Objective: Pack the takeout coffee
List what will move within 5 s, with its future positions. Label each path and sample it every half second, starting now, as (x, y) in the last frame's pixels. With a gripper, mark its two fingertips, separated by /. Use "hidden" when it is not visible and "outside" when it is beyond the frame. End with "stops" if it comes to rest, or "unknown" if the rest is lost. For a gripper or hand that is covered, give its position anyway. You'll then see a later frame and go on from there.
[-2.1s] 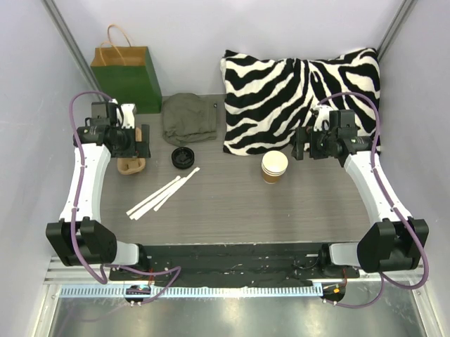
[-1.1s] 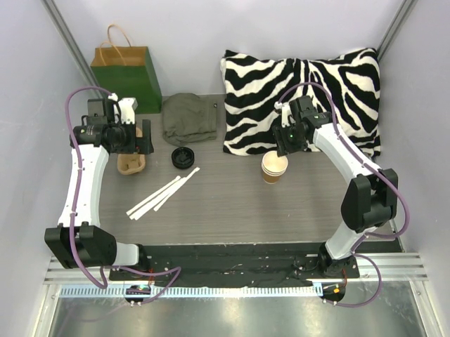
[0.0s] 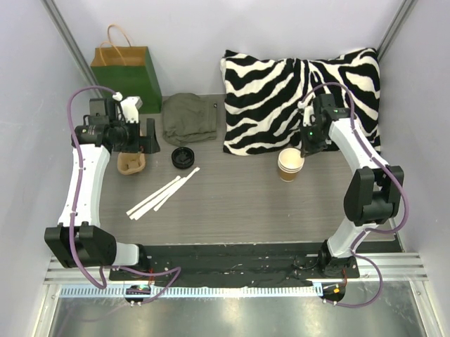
single paper cup: (290, 163) (292, 162) (286, 160) (284, 162) stops
robot's left gripper: (136, 147)/(160, 149) (220, 142)/(240, 145) (265, 159)/(271, 158) (273, 159)/(280, 157) (274, 160)/(280, 157) (272, 164)/(280, 159) (273, 156)/(279, 150) (268, 151)/(274, 145) (267, 154)/(272, 150) (269, 159)/(274, 155) (268, 162)/(272, 161)
robot's right gripper: (303, 156)/(303, 156) (305, 154)/(305, 154) (299, 154)/(300, 154) (297, 156)/(297, 156) (296, 156)/(296, 156) (295, 155)/(295, 156) (297, 154)/(297, 154) (296, 156)/(296, 156) (294, 155)/(294, 155) (293, 156)/(293, 156) (289, 156)/(289, 156)

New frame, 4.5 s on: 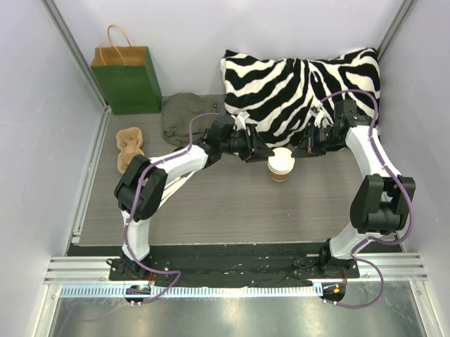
single paper cup: (281, 162) (283, 162) (285, 162) (286, 156) (279, 149) (252, 135) (244, 149) (236, 164) (227, 179) (223, 188) (222, 191)
stack of paper cups: (281, 166) (285, 168) (290, 171) (299, 173) (302, 173) (305, 173) (317, 173) (330, 172) (345, 172) stops
robot's left gripper: (269, 158)/(274, 154) (268, 162)/(272, 161) (269, 162)/(270, 162) (273, 157)/(274, 157) (268, 147)/(268, 147) (237, 139)/(237, 139) (228, 155)/(228, 155) (224, 163)/(224, 163) (215, 176)/(216, 176) (212, 183)/(212, 183) (208, 185)/(217, 186)
robot's right gripper: (293, 156)/(293, 156) (289, 156)/(290, 156) (284, 153)/(294, 158) (291, 156)/(309, 154) (296, 154)/(314, 148) (285, 177)/(295, 170) (291, 176)/(298, 170) (315, 173)/(315, 172) (338, 170)/(341, 169) (331, 170)/(348, 162) (311, 154)/(332, 142)

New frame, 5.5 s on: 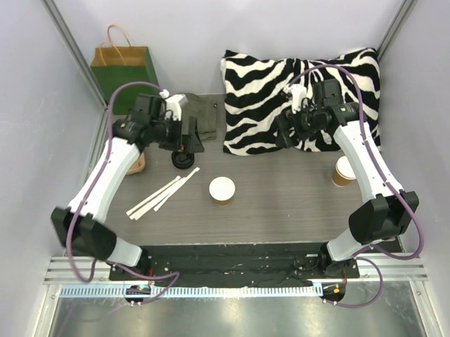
black cup lid: (183, 157) (183, 157) (183, 157) (183, 157) (183, 157) (182, 157) (182, 157) (184, 157) (192, 151) (200, 147) (216, 149)
robot's left gripper: (184, 147)/(204, 150) (179, 150)/(195, 164) (185, 156)/(192, 168) (185, 162)/(188, 169) (187, 160)/(190, 165) (187, 159)/(190, 164) (188, 162)/(189, 164) (187, 165)/(187, 166) (189, 158)/(189, 159) (207, 157)/(207, 159) (219, 160)/(220, 161)
robot's right gripper: (277, 143)/(295, 132) (253, 137)/(269, 127) (249, 144)/(266, 135) (250, 144)/(266, 135) (250, 144)/(266, 135) (250, 144)/(266, 135) (250, 144)/(266, 135) (250, 144)/(266, 135) (249, 144)/(266, 135) (237, 136)/(249, 138) (224, 141)/(233, 144)

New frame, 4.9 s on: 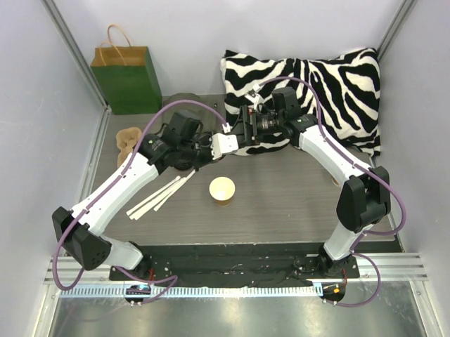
black cup lid: (214, 150) (225, 146) (220, 139) (242, 152) (268, 221) (296, 248) (304, 252) stops
robot's left gripper: (218, 159)/(218, 161) (219, 158)/(220, 160) (214, 153)/(219, 167) (178, 134)/(191, 132) (200, 153)/(203, 135) (199, 152)/(206, 143) (191, 163)/(203, 171) (199, 175)/(210, 186) stops
robot's right gripper: (224, 142)/(234, 145) (222, 148)/(226, 152) (223, 144)/(225, 146) (245, 146)/(248, 141) (248, 160)/(248, 160) (261, 179)/(269, 157) (294, 230)/(294, 216) (299, 241)/(293, 228) (299, 244)/(291, 237) (298, 246)/(291, 240) (296, 247)/(294, 245)

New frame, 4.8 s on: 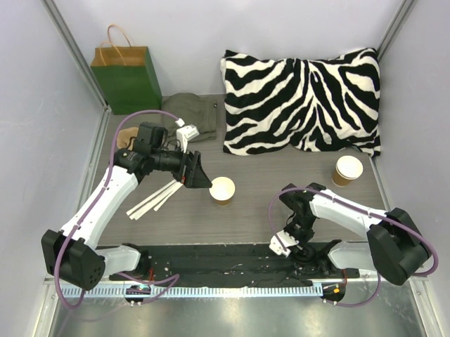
black cup lid: (304, 252) (294, 246) (254, 192) (225, 167) (223, 179) (222, 183) (222, 186) stops
robot's left gripper: (200, 175)/(212, 184) (199, 173)/(211, 181) (178, 162)/(197, 163) (161, 162)/(181, 155) (149, 159)/(167, 147) (149, 158)/(167, 145) (150, 158)/(167, 145) (151, 158)/(168, 145) (151, 158)/(168, 145) (155, 157)/(171, 145) (201, 183)/(207, 179)
robot's right gripper: (298, 247)/(293, 243) (292, 242)/(292, 241) (260, 177)/(260, 176) (229, 160)/(229, 159) (228, 169)/(228, 168) (226, 173)/(226, 173) (226, 177)/(226, 176) (226, 178)/(227, 177) (225, 182)/(227, 176) (222, 178)/(227, 165) (242, 166)/(244, 166)

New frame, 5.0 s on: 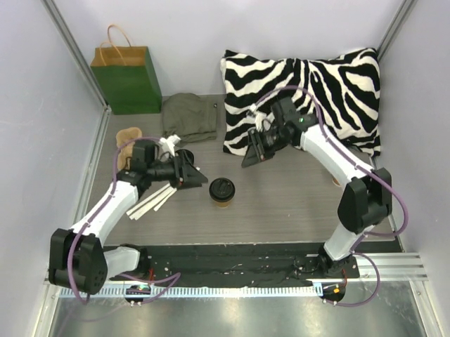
robot's left gripper: (201, 183)/(207, 179) (220, 187)/(221, 187) (220, 191)/(220, 191) (220, 192)/(220, 191) (220, 191)/(220, 191) (220, 181)/(221, 181) (221, 191)/(221, 190) (222, 192)/(222, 192) (222, 190)/(222, 190) (226, 200)/(226, 200) (225, 200)/(225, 200)
robot's right gripper: (242, 166)/(244, 166) (225, 182)/(225, 182) (224, 190)/(224, 190) (224, 191)/(224, 191) (225, 192)/(225, 192) (221, 183)/(221, 183) (223, 191)/(223, 191) (225, 192)/(225, 192) (223, 189)/(223, 189) (215, 182)/(215, 182) (214, 181)/(214, 181)

